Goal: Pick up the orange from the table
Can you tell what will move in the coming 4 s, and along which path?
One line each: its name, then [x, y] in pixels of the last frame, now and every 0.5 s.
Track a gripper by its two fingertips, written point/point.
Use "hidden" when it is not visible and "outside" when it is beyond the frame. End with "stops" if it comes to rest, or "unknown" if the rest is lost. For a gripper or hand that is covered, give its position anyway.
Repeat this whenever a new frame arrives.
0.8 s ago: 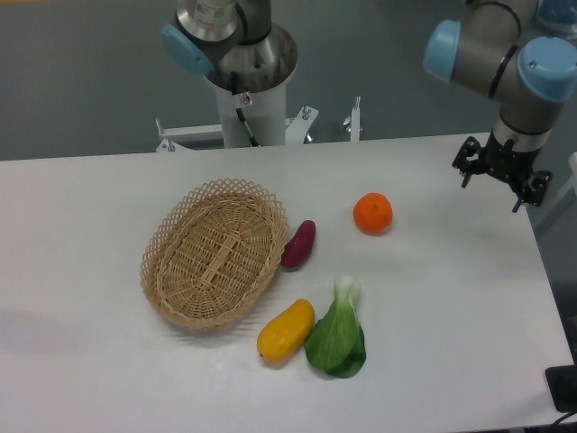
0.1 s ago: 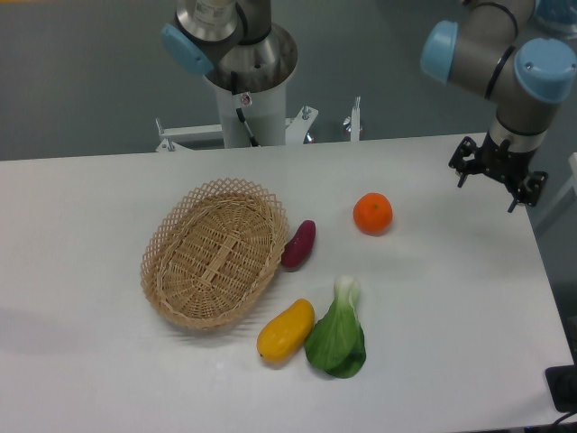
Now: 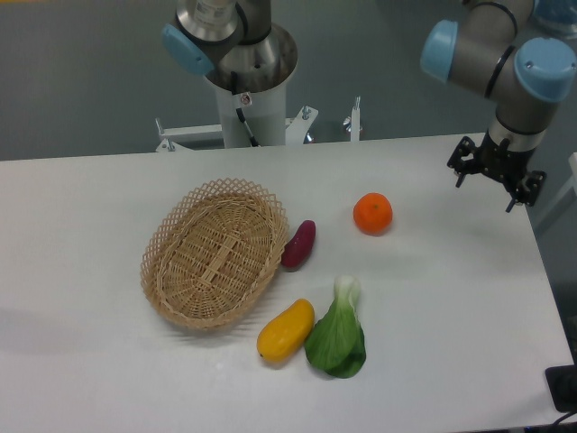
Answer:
orange: [372, 213] [372, 213] [372, 213] [372, 213] [372, 213] [371, 213] [380, 211] [398, 213] [425, 217]
gripper: [509, 207]/[463, 184] [481, 209]/[436, 186] [438, 204]/[398, 180] [404, 214]/[367, 189] [393, 218]/[356, 193] [390, 222]/[354, 199] [395, 217]/[370, 202] [411, 220]/[384, 205] [440, 223]/[411, 210]

